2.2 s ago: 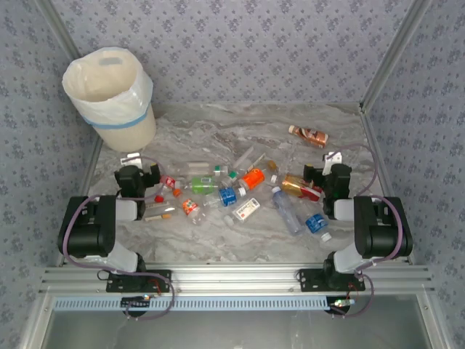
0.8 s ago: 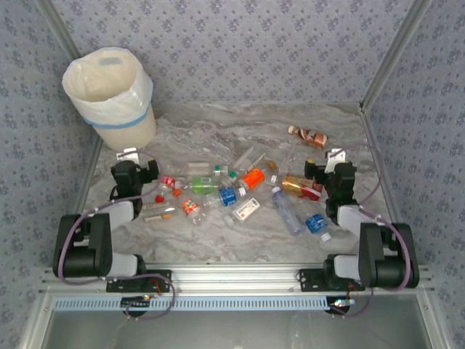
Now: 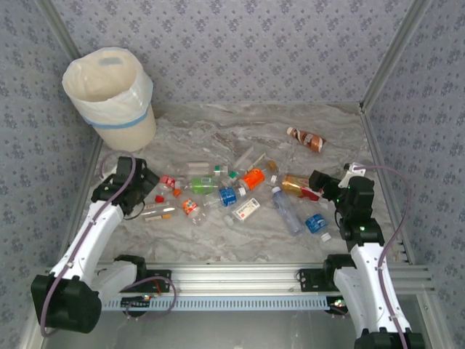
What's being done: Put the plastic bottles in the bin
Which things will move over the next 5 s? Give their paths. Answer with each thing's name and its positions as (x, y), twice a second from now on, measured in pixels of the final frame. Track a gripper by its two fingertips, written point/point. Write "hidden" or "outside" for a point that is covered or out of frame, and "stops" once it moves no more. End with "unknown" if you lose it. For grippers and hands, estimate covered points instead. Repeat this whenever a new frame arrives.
clear bottle with orange cap: (156, 212) (156, 212) (155, 213) (147, 213) (136, 181) (138, 113) (102, 79) (120, 83) hidden hidden hidden
cream bin with white liner: (112, 99) (112, 99) (112, 99) (112, 99) (112, 99) (112, 99) (112, 99) (112, 99) (116, 102) (121, 105) (121, 105)
robot's left gripper: (131, 201)/(149, 179) (143, 224)/(153, 199) (152, 222)/(154, 204) (140, 219)/(144, 205) (125, 195)/(134, 182) (121, 101)/(135, 91) (79, 65)/(93, 55) (102, 77)/(114, 67) (123, 85)/(137, 74) (119, 89)/(137, 75) (131, 78)/(154, 64)
robot's right gripper: (316, 172)/(340, 180) (310, 172)/(333, 180) (305, 172)/(330, 178) (304, 168)/(330, 173) (314, 156)/(341, 164) (315, 142)/(341, 151) (304, 145)/(330, 152) (299, 144)/(326, 149) (294, 148)/(321, 152) (298, 171)/(327, 175) (290, 204)/(313, 208)

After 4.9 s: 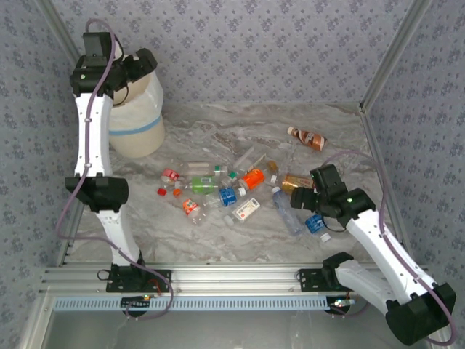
pale blue unlabelled bottle: (288, 212) (288, 212) (286, 205) (285, 199) (268, 185) (239, 164) (233, 162) (223, 153) (179, 118) (122, 69) (112, 82)
robot's left gripper: (127, 77)/(149, 62) (140, 98)/(160, 85) (164, 129)/(183, 118) (175, 134)/(194, 124) (202, 141)/(217, 131) (227, 145)/(242, 143) (238, 144)/(244, 144) (222, 135)/(231, 135) (168, 95)/(183, 94) (85, 32)/(104, 25) (89, 73)/(102, 65)
robot's right gripper: (297, 199)/(322, 203) (283, 214)/(303, 215) (278, 217)/(297, 218) (278, 213)/(291, 213) (259, 183)/(272, 183) (232, 178)/(243, 174) (225, 172)/(237, 166) (231, 170)/(255, 160) (264, 177)/(292, 175) (271, 175)/(300, 176) (271, 174)/(301, 176)

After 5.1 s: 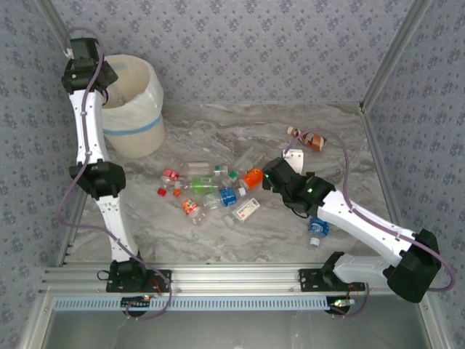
clear bottle with white label: (245, 210) (245, 210) (245, 210) (247, 212) (255, 214) (256, 199) (243, 176) (225, 156) (207, 136) (169, 101) (114, 55)
clear bottle with blue label: (225, 198) (225, 198) (225, 198) (225, 198) (227, 202) (230, 210) stops
robot's left gripper: (95, 82)/(106, 74) (111, 88)/(131, 72) (123, 71)/(142, 56) (141, 92)/(160, 79) (167, 110)/(187, 103) (199, 123)/(217, 125) (228, 158)/(243, 164) (243, 163)/(249, 166) (211, 145)/(221, 147) (169, 102)/(183, 102) (111, 72)/(126, 69)
robot's right gripper: (272, 174)/(301, 176) (266, 181)/(293, 187) (257, 190)/(280, 201) (253, 189)/(273, 202) (259, 193)/(274, 203) (257, 175)/(272, 182) (251, 133)/(263, 141) (245, 130)/(257, 137) (263, 143)/(285, 153) (278, 165)/(302, 175) (278, 159)/(301, 170)

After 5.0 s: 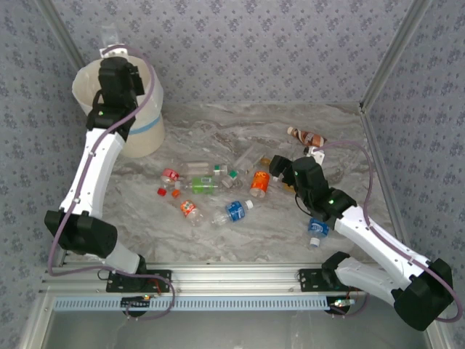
clear bottle with blue label: (318, 225) (318, 225) (318, 225) (318, 225) (318, 225) (319, 226) (320, 226) (310, 213) (295, 193) (265, 167) (256, 158)
robot's left gripper: (112, 72)/(127, 70) (96, 78)/(109, 77) (90, 92)/(110, 90) (96, 88)/(124, 81) (150, 76)/(178, 75) (174, 117)/(199, 118) (172, 121)/(197, 122) (183, 134)/(205, 132) (213, 146)/(229, 142) (246, 163)/(259, 167) (253, 160)/(263, 167)
robot's right gripper: (278, 159)/(301, 170) (278, 159)/(301, 170) (278, 159)/(301, 170) (281, 164)/(305, 176) (285, 162)/(308, 176) (311, 186)/(335, 201) (310, 216)/(332, 231) (313, 209)/(329, 217) (292, 177)/(304, 185) (258, 150)/(270, 157) (249, 141)/(259, 149)

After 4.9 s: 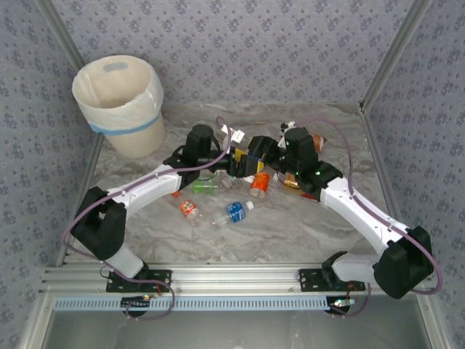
clear bottle with blue label: (256, 160) (249, 151) (236, 142) (186, 88) (120, 70) (102, 95) hidden hidden hidden hidden hidden
robot's left gripper: (252, 158)/(263, 165) (256, 162)/(262, 167) (237, 154)/(247, 157) (184, 95)/(200, 97) (107, 77)/(126, 73) (87, 93)/(104, 88) (80, 97)/(106, 91) (124, 85)/(149, 77) (155, 103)/(175, 97) (150, 111)/(171, 107) (150, 112)/(171, 107)
robot's right gripper: (250, 144)/(261, 151) (246, 139)/(259, 149) (265, 138)/(287, 150) (278, 140)/(302, 154) (278, 142)/(302, 155) (279, 145)/(304, 158) (284, 154)/(309, 166) (298, 168)/(323, 181) (303, 186)/(329, 181) (302, 200)/(322, 187) (289, 199)/(313, 185)

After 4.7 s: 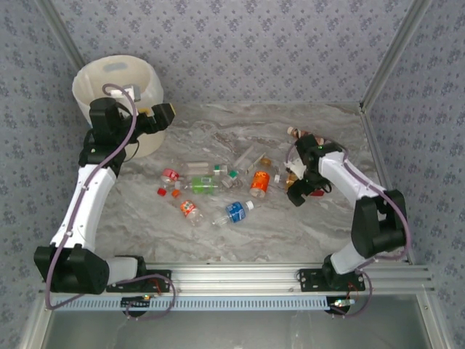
bottle with gold and red label: (302, 184) (302, 184) (304, 179) (306, 175) (295, 177) (280, 178) (280, 177) (279, 176) (273, 170) (260, 160) (238, 156)
orange-label bottle with gold cap: (261, 178) (261, 178) (261, 178) (261, 178) (255, 178) (249, 178) (254, 178) (258, 177) (256, 177) (252, 177) (251, 177)
clear bottle with green cap: (245, 164) (245, 164) (245, 164) (245, 164) (240, 162) (234, 160) stops
robot's left gripper: (149, 111)/(171, 107) (150, 112)/(172, 107) (151, 114)/(172, 109) (152, 116)/(173, 110) (152, 116)/(173, 110) (153, 116)/(174, 111) (153, 116)/(174, 111) (153, 116)/(174, 111) (156, 117)/(176, 111) (200, 125)/(217, 122) (225, 131)/(238, 125)
robot's right gripper: (298, 200)/(318, 185) (288, 201)/(313, 188) (303, 198)/(321, 181) (308, 191)/(321, 173) (300, 188)/(313, 172) (291, 194)/(306, 176) (277, 194)/(295, 181) (277, 193)/(293, 186) (286, 183)/(300, 177) (261, 184)/(276, 177) (240, 181)/(255, 173)

